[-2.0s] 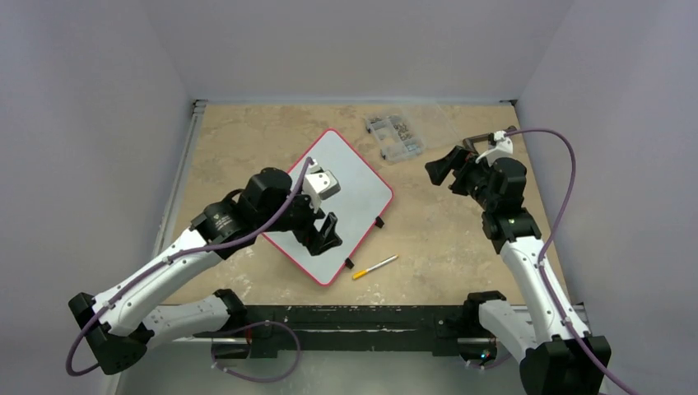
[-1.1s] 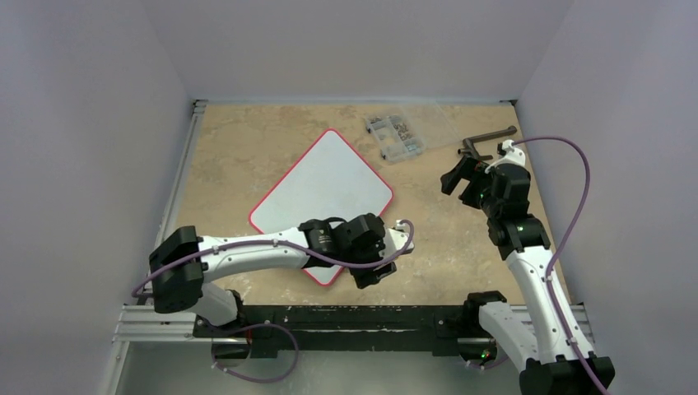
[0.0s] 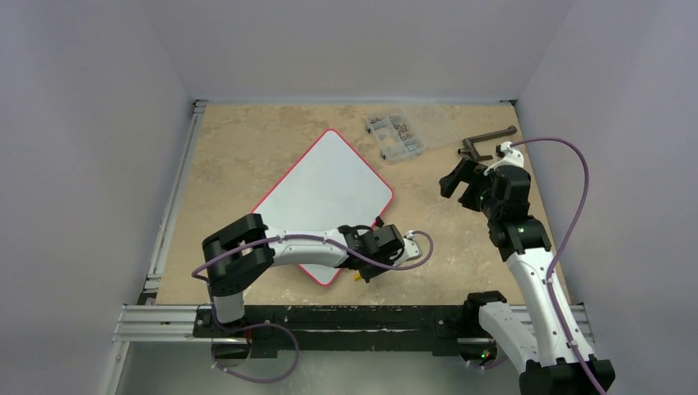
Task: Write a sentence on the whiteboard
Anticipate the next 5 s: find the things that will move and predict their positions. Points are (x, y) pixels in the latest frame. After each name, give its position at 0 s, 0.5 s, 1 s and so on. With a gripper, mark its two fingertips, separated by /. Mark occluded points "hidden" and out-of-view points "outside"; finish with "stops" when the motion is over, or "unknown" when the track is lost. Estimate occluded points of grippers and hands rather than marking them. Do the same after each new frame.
white marker: (378, 265) hidden hidden (358, 185) (361, 192) (363, 193) (360, 195) (362, 193) (368, 191) (374, 188) hidden
yellow marker cap: (359, 275) hidden hidden (373, 173) (377, 181) hidden (341, 204) hidden hidden (392, 179) hidden
robot's left gripper: (374, 272)/(374, 273) (376, 247)/(376, 247) (356, 207)/(356, 207) (348, 197)/(348, 197) (352, 205)/(352, 205) (353, 206)/(353, 206) (333, 195)/(346, 221) (338, 200)/(345, 214) (343, 206)/(345, 209) stops
robot's right gripper: (442, 179)/(469, 189) (432, 178)/(458, 184) (413, 186)/(426, 178) (384, 200)/(387, 189) (366, 189)/(369, 186) (357, 193)/(358, 192) (365, 187)/(365, 187) (365, 185)/(365, 185) (365, 189)/(365, 188) (360, 205)/(362, 202) (355, 204)/(356, 203)

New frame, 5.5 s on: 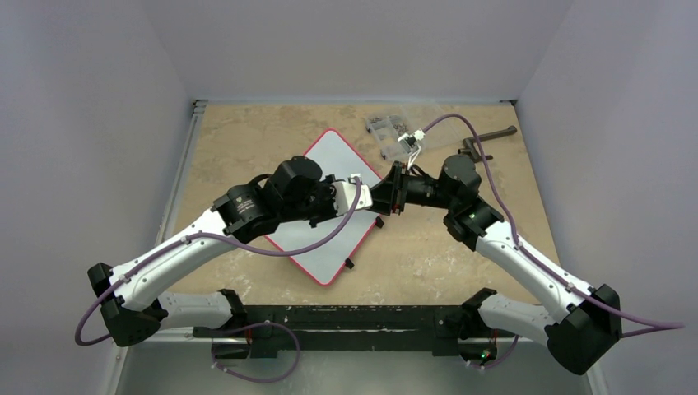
white marker: hidden hidden hidden hidden hidden (418, 181) (456, 160) (462, 157) (469, 155) (468, 154) (461, 151)
robot's left gripper: (342, 204)/(343, 207) (342, 206)/(343, 209) (341, 207)/(342, 210) (357, 200)/(358, 203) (364, 200)/(365, 203) (322, 192)/(323, 195) (360, 216)/(361, 219) (393, 239)/(395, 241) (405, 240)/(408, 244) (399, 228)/(415, 252) (339, 177)/(363, 202)
robot's right gripper: (353, 204)/(354, 202) (353, 201)/(354, 200) (354, 201)/(354, 201) (376, 197)/(376, 197) (386, 199)/(386, 199) (411, 184)/(411, 184) (450, 158)/(451, 158) (461, 152)/(462, 153) (465, 151)/(466, 151) (465, 151)/(465, 151) (453, 145)/(453, 146)

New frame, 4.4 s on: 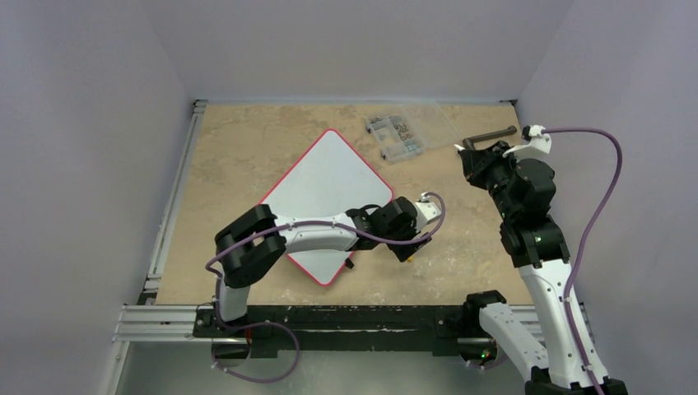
white marker: (469, 155) (464, 151) (439, 154) (422, 157) (417, 160) (411, 164) (412, 166) (411, 171) (404, 179) (379, 188) (358, 192)
robot's left gripper: (401, 231)/(415, 251) (356, 185)/(378, 211) (261, 152)/(293, 161) (258, 144)/(279, 142) (274, 139)/(285, 139) (289, 157)/(299, 157) (300, 167)/(307, 166) (309, 174)/(311, 174) (315, 176)/(315, 176) stops
robot's right gripper: (465, 151)/(466, 151) (458, 147)/(459, 147) (426, 150)/(427, 150) (418, 158)/(418, 158) (410, 162)/(411, 162) (408, 164)/(408, 163) (409, 166)/(409, 166) (409, 171)/(410, 171) (402, 178)/(403, 178) (378, 188)/(379, 188) (358, 193)/(358, 192)

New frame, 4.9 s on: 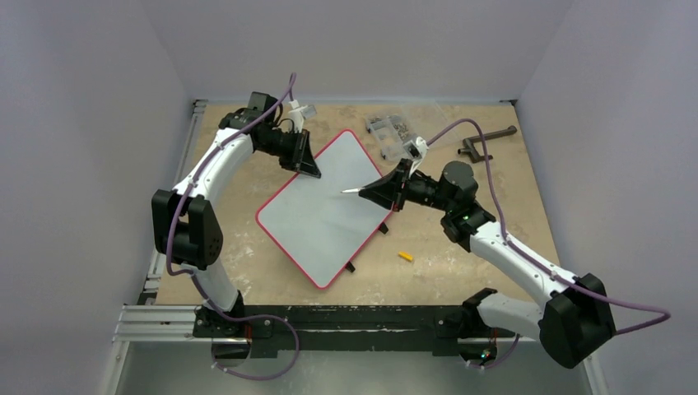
white marker: (361, 190) (335, 207) (320, 212) (309, 208) (300, 210) (298, 211) (299, 215) (300, 211) (298, 204) (299, 208) (307, 217)
robot's right gripper: (361, 192)/(361, 191) (333, 210)/(334, 210) (318, 214)/(318, 213) (309, 210)/(309, 210) (297, 212)/(297, 211) (295, 212)/(295, 211) (301, 218)/(301, 218) (300, 214)/(300, 213) (298, 205)/(298, 204) (299, 208)/(299, 207) (307, 218)/(308, 217)

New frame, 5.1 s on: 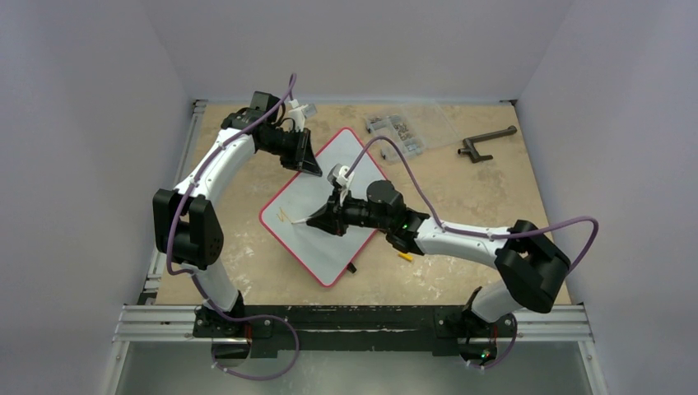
white marker: (310, 219) (306, 224) (303, 220) (304, 211) (306, 207) (306, 205) (307, 207) (312, 211) (311, 208) (309, 204) (308, 202)
robot's right gripper: (309, 221)/(309, 220) (307, 228)/(307, 228) (299, 223)/(300, 222) (304, 207)/(304, 206) (305, 208)/(305, 207) (305, 205)/(305, 204) (305, 208)/(305, 207) (310, 213)/(311, 212) (309, 206)/(310, 205) stops

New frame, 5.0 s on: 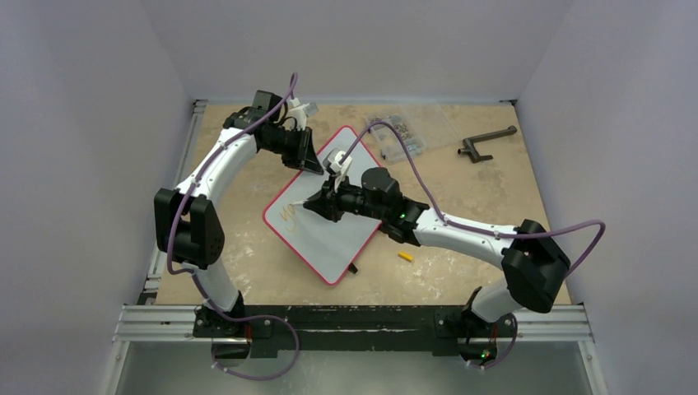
white marker: (308, 202) (308, 206) (323, 189) (317, 190) (313, 193) (312, 197) (316, 200) (318, 200) (316, 197) stops
robot's right gripper: (305, 204)/(306, 203) (306, 207)/(306, 207) (322, 191)/(322, 190) (317, 193)/(318, 192) (310, 198)/(311, 197) (311, 197)/(311, 197) (316, 202)/(316, 202) (318, 202)/(318, 202) (316, 198)/(316, 197) (313, 192)/(313, 191) (313, 193)/(313, 192)

